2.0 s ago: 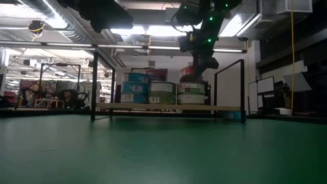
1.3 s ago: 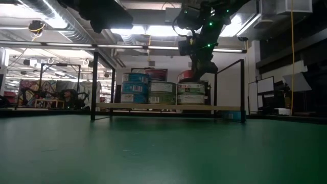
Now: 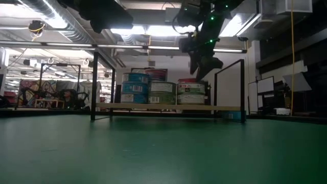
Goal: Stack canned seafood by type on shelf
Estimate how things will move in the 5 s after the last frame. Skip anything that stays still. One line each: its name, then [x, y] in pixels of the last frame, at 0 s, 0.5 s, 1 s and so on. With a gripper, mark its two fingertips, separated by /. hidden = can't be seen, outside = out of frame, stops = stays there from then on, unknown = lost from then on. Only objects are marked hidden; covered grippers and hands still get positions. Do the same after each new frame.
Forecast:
robot's left gripper: [133, 27]/[132, 21] [133, 27]/[132, 21] [133, 28]/[132, 21] [133, 28]/[132, 21] [133, 28]/[132, 21] [133, 28]/[132, 21] [115, 57]/[117, 54] [101, 83]/[105, 83] stops
robot's right gripper: [197, 81]/[192, 74] [208, 57]/[202, 52] [233, 38]/[228, 39] [259, 76]/[252, 73] [247, 99]/[239, 91] [239, 96]/[231, 92] [235, 93]/[229, 91] [235, 93]/[228, 91] [246, 99]/[239, 93] [249, 95]/[242, 88] [251, 94]/[245, 88]

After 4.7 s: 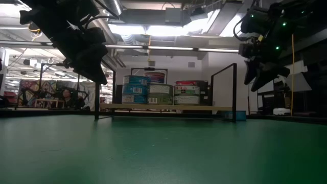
blue seafood can: [234, 116] [234, 116] [234, 116] [237, 116] [241, 116] [244, 116] [257, 116] [264, 116] [263, 113] [268, 111] [272, 110]
robot's right gripper: [252, 91]/[245, 84] [250, 98]/[245, 93] [245, 109]/[240, 104] [246, 118]/[241, 113] [247, 117]/[246, 115] [251, 118]/[251, 118] [258, 115]/[258, 115] [266, 115]/[266, 115] [264, 111]/[264, 111] [264, 101]/[264, 101] [268, 99]/[268, 99]

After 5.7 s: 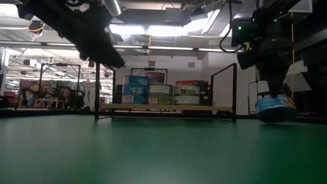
blue seafood can: [276, 109] [269, 108] [268, 105] [267, 104] [267, 104] [266, 103] [267, 104] [273, 104] [263, 76] [214, 44] [164, 40]
robot's left gripper: [121, 67]/[124, 65] [160, 51]/[163, 46] [222, 63]/[228, 64] [241, 68]/[248, 71] [246, 72]/[254, 81] [256, 82]/[263, 96] [260, 89]/[264, 100] [261, 90]/[265, 100] [261, 62]/[267, 70] [214, 25]/[218, 33] [164, 30]/[164, 38]
robot's right gripper: [275, 96]/[275, 96] [271, 91]/[271, 91] [269, 86]/[269, 86] [267, 85]/[267, 85] [267, 84]/[267, 84] [265, 83]/[265, 83] [266, 83]/[266, 83] [265, 81]/[264, 86] [254, 44]/[251, 53] [262, 16]/[259, 25] [250, 28]/[247, 35]

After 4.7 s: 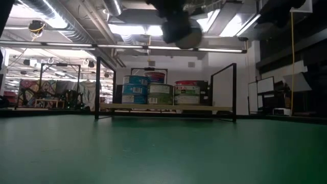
blue seafood can: [186, 35] [154, 47] [134, 64] [134, 67] [135, 68] [136, 68] [136, 70] stops
robot's left gripper: [189, 23]/[191, 31] [149, 42]/[149, 50] [136, 56]/[136, 63] [136, 62]/[136, 68] [136, 60]/[136, 70] [138, 59]/[136, 69] [134, 63]/[130, 73] [134, 46]/[133, 55] [99, 33]/[105, 32] [96, 48]/[96, 40] [88, 45]/[86, 37]
robot's right gripper: [260, 15]/[257, 23] [249, 35]/[246, 42] [252, 46]/[249, 52] [252, 46]/[249, 52] [252, 46]/[249, 52] [254, 49]/[250, 54] [258, 46]/[253, 53] [264, 45]/[259, 51] [259, 53]/[254, 60] [259, 63]/[254, 68] [260, 60]/[254, 65]

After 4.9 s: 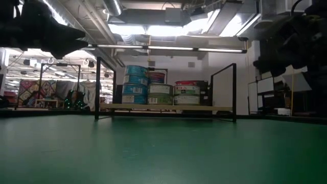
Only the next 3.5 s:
robot's left gripper: [89, 43]/[85, 35] [89, 47]/[86, 41] stops
robot's right gripper: [259, 60]/[253, 65] [266, 49]/[259, 54] [266, 54]/[260, 59] [263, 55]/[258, 60] stops

